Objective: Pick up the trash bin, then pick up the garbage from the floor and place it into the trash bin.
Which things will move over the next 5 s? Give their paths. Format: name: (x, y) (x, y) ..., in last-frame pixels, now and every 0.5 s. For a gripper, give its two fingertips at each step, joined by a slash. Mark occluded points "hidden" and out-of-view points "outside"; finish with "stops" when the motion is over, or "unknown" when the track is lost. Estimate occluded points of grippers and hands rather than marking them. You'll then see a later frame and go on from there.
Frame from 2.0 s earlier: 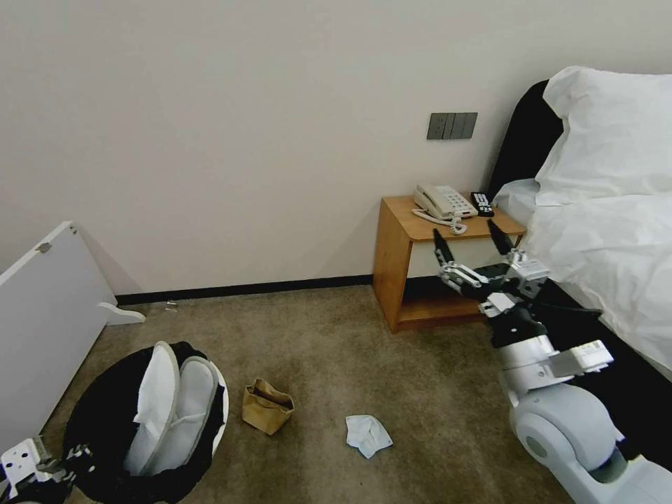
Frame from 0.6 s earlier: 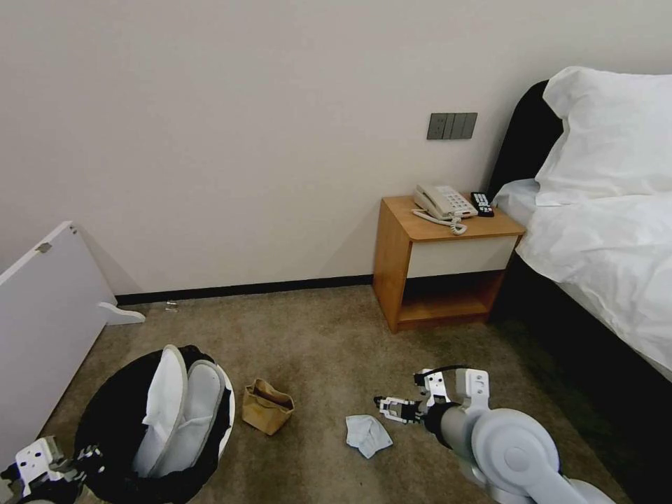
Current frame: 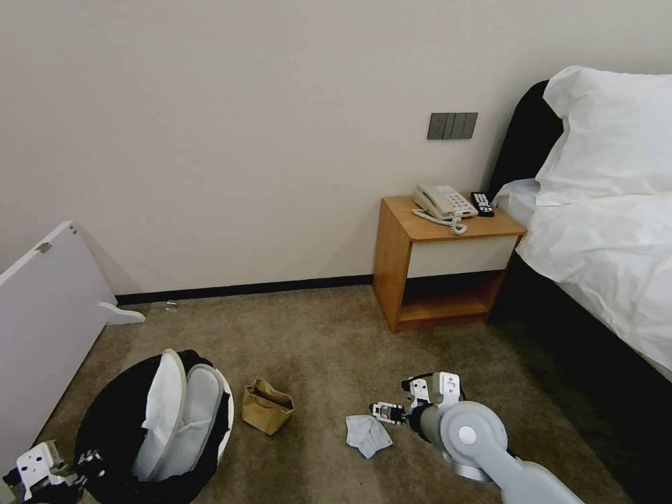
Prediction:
robot's right gripper: (411, 416)/(372, 409) (401, 418)/(365, 410) (390, 425)/(356, 418) (384, 422)/(351, 415) (387, 423)/(354, 417) (387, 433)/(355, 428) (388, 435)/(356, 430) (380, 436)/(354, 433) (376, 432)/(358, 431) (364, 436)/(364, 436) (361, 440)/(361, 440)

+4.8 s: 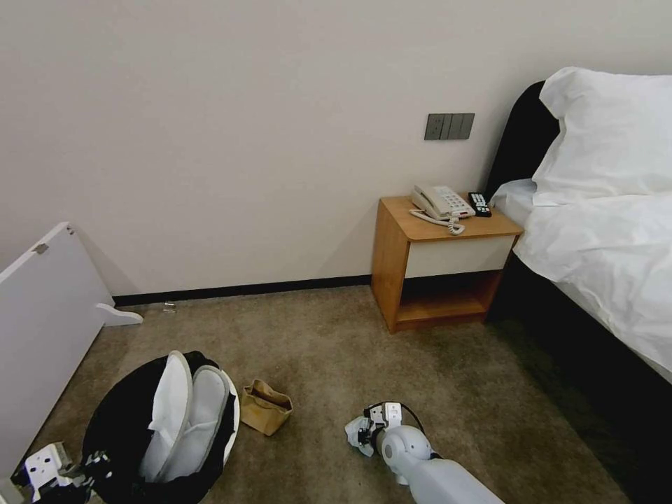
white trash bin with black liner: (161, 432) (163, 427) (161, 419) (165, 414) (173, 411) (180, 411) stops
light blue face mask: (362, 435) (357, 424) (374, 386) (356, 318) (295, 272) (214, 251) (158, 320) (166, 353) (173, 375) (177, 388) (179, 393)
robot's left gripper: (104, 448)/(105, 447) (107, 444)/(108, 443) (104, 435)/(105, 434) (107, 429)/(108, 428) (115, 424)/(116, 423) (123, 421)/(124, 420) (124, 419)/(125, 419) (126, 419)/(128, 419) stops
robot's right gripper: (363, 438)/(362, 438) (359, 426)/(359, 426) (378, 385)/(378, 385) (369, 310)/(369, 310) (320, 262)/(320, 262) (219, 243)/(219, 243) (169, 308)/(169, 308) (175, 343)/(175, 343) (178, 367)/(178, 367) (193, 381)/(193, 381) (201, 381)/(199, 383)

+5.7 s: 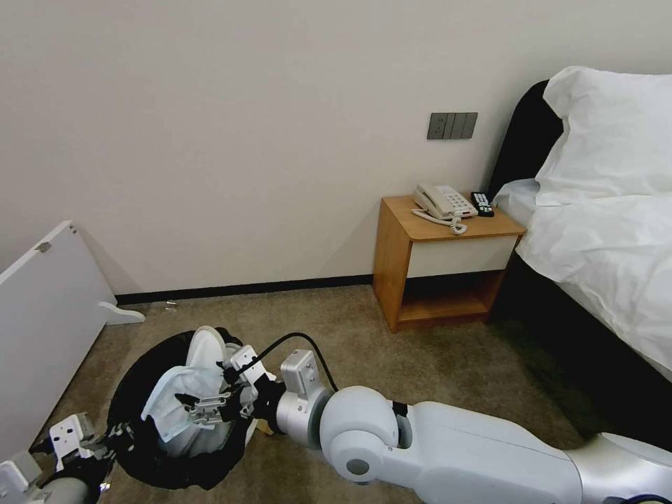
white trash bin with black liner: (185, 408) (187, 408) (188, 410) (176, 415) (156, 419) (150, 421) (155, 422) (159, 422) stops
light blue face mask: (183, 401) (197, 424) (204, 436) (193, 442) (173, 447) (168, 449) (173, 449) (177, 449) stops
brown paper bag: (267, 407) (267, 407) (267, 407) (267, 407) (267, 407) (267, 407) (267, 407) (268, 407) (276, 405) (304, 400) (315, 398)
robot's left gripper: (130, 418)/(131, 417) (130, 417)/(131, 416) (134, 419)/(136, 418) (128, 423)/(129, 422) (97, 433)/(99, 432) (89, 439)/(90, 438) (93, 439)/(95, 438) (101, 434)/(103, 433) stops
robot's right gripper: (221, 367)/(180, 400) (232, 356)/(184, 394) (243, 337)/(195, 371) (246, 267)/(193, 291) (360, 193)/(313, 201) (502, 195)/(445, 200) (542, 256)/(474, 262) (535, 282)/(469, 284) (529, 288)/(466, 289) stops

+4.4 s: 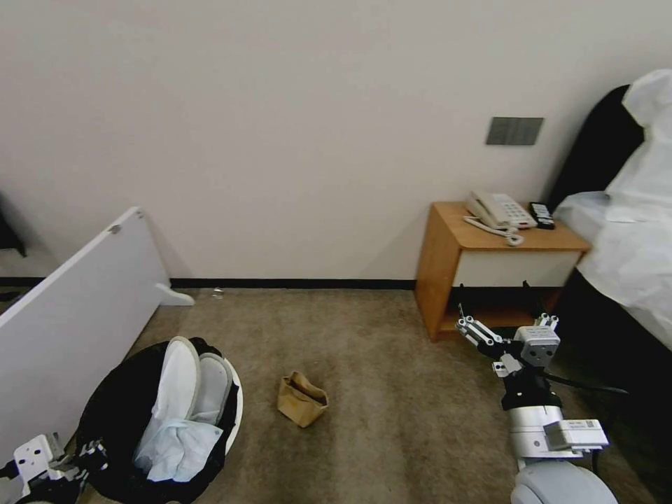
brown paper bag: (301, 400) (315, 398) (316, 398) (318, 398) (331, 397) (332, 399) (331, 408) stops
robot's right gripper: (525, 288)/(463, 290) (525, 290)/(462, 292) (524, 292)/(462, 293) (521, 293)/(460, 294) (521, 293)/(459, 294) (522, 294)/(461, 296) (523, 295)/(461, 297) (511, 294)/(452, 299) (438, 317)/(393, 321) (386, 348)/(347, 358) (385, 379)/(350, 392)

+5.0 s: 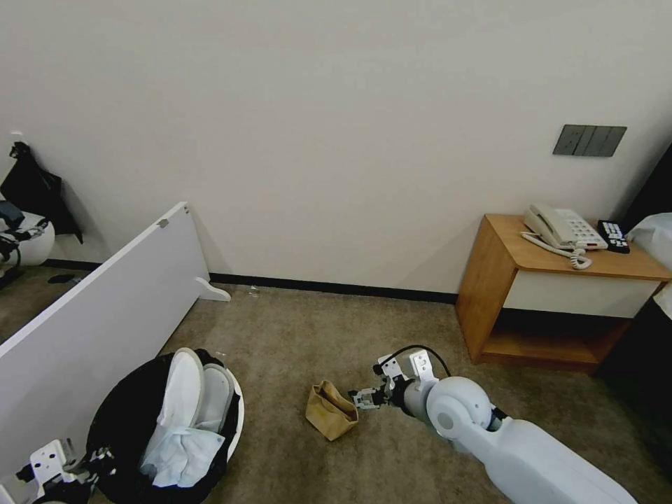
white trash bin with black liner: (165, 429) (166, 433) (163, 433) (162, 434) (165, 434) (166, 434) (167, 435) (170, 434) (171, 432) (169, 416) (171, 409)
light blue face mask: (183, 456) (183, 459) (180, 460) (180, 460) (183, 460) (184, 460) (184, 461) (186, 460) (188, 458) (187, 440) (190, 435)
brown paper bag: (331, 411) (331, 411) (331, 411) (331, 411) (331, 411) (330, 411) (328, 411) (325, 407) (321, 394) (332, 321) (272, 266)
robot's left gripper: (108, 444)/(109, 443) (108, 449)/(109, 448) (107, 450)/(108, 449) (105, 450)/(106, 449) (109, 450)/(110, 449) (109, 451)/(110, 451) (110, 451)/(111, 450) (113, 450)/(115, 449) (114, 449)/(116, 448) (114, 434)/(115, 433) (115, 420)/(116, 419)
robot's right gripper: (385, 379)/(350, 392) (378, 387)/(346, 400) (365, 390)/(333, 403) (344, 392)/(314, 406) (353, 398)/(324, 413) (352, 404)/(325, 419) (347, 408)/(332, 417) (336, 412)/(336, 412) (335, 399)/(335, 400) (350, 337)/(349, 337) (298, 271)/(298, 271)

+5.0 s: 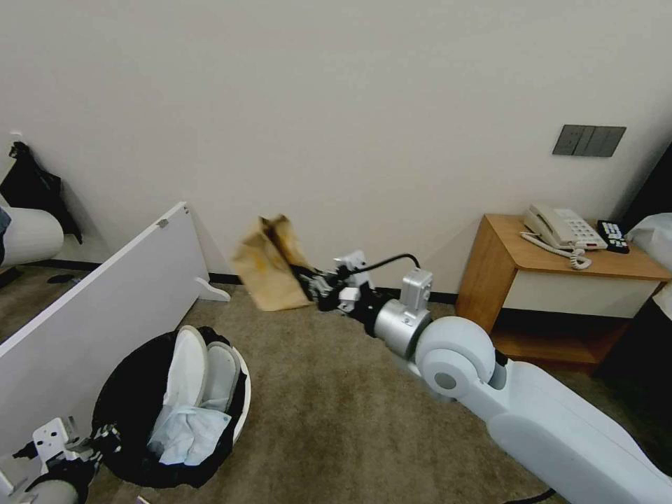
white trash bin with black liner: (171, 409) (175, 409) (175, 409) (175, 408) (177, 409) (178, 410) (180, 410) (183, 411) (186, 411) (188, 411) (178, 413)
light blue face mask: (190, 435) (193, 436) (193, 436) (195, 435) (195, 434) (194, 434) (193, 434) (197, 434) (203, 435) (208, 436) (202, 439)
brown paper bag: (272, 266) (189, 309) (165, 362) (169, 391) (175, 401) (182, 407) (189, 413) (190, 417) (190, 420) (190, 424) (181, 428)
robot's left gripper: (115, 420)/(116, 419) (118, 419)/(120, 418) (118, 418)/(120, 417) (119, 417)/(120, 416) (123, 417)/(124, 416) (125, 418)/(127, 417) (126, 419)/(127, 418) (128, 421)/(129, 420) (128, 421)/(129, 421) (135, 420)/(136, 420) (118, 421)/(119, 420)
robot's right gripper: (298, 271)/(298, 271) (219, 300)/(219, 300) (192, 363)/(192, 363) (198, 389)/(197, 390) (201, 399)/(200, 399) (212, 399)/(211, 400) (221, 374)/(197, 395) (228, 354)/(180, 392) (231, 321)/(179, 356) (324, 254)/(277, 271) (435, 182)/(388, 181)

